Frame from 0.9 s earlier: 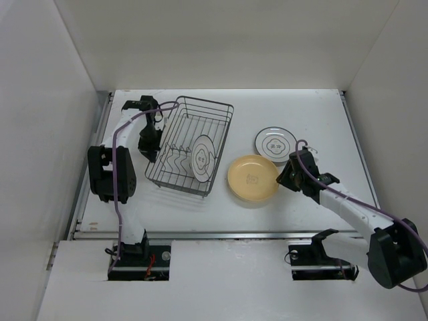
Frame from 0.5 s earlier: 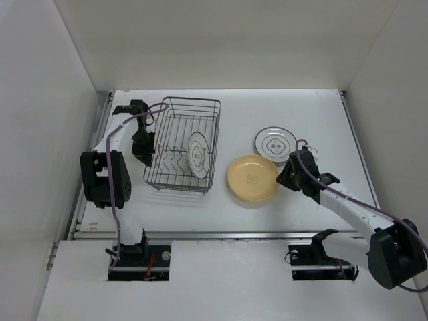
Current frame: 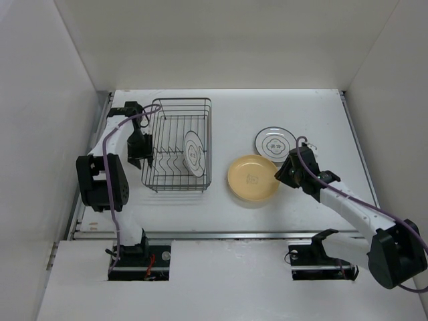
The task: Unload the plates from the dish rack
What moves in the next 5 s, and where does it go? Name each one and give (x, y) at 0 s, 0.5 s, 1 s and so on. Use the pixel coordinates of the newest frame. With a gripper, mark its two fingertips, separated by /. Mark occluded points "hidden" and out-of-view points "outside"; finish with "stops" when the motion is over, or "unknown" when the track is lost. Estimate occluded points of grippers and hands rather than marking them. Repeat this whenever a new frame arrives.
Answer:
white patterned plate: (194, 154) (194, 154) (194, 154) (190, 154) (210, 141) (231, 128) (241, 129) (240, 127) (260, 128) (278, 134) (278, 142)
robot's left gripper: (142, 168)/(151, 167) (128, 145)/(156, 143) (167, 137)/(191, 142) (181, 143)/(183, 144) (184, 109)/(186, 109) (215, 116)/(217, 116) (229, 123)/(230, 122) (224, 121)/(227, 120) (209, 123)/(228, 121) (188, 116)/(211, 119) (176, 120)/(200, 125)
robot's right gripper: (276, 175)/(281, 178) (275, 170)/(281, 173) (275, 170)/(281, 173) (275, 169)/(282, 172) (274, 170)/(282, 173) (250, 142)/(263, 147) (252, 138)/(262, 144) (258, 129)/(258, 129) (276, 135)/(276, 135) (297, 138)/(297, 138) (293, 147)/(293, 147)

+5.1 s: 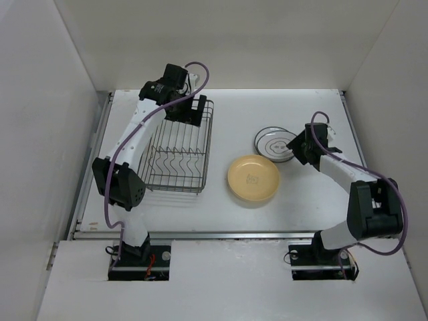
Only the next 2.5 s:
robot's left gripper: (176, 120)/(200, 125) (176, 120)/(200, 125) (159, 117)/(185, 124) (74, 141)/(100, 128) (82, 148)/(109, 136) (84, 149)/(111, 136)
robot's right gripper: (288, 146)/(296, 154) (286, 146)/(297, 155) (324, 120)/(341, 138) (370, 144)/(387, 168) (365, 152)/(384, 175) (368, 156)/(387, 179)

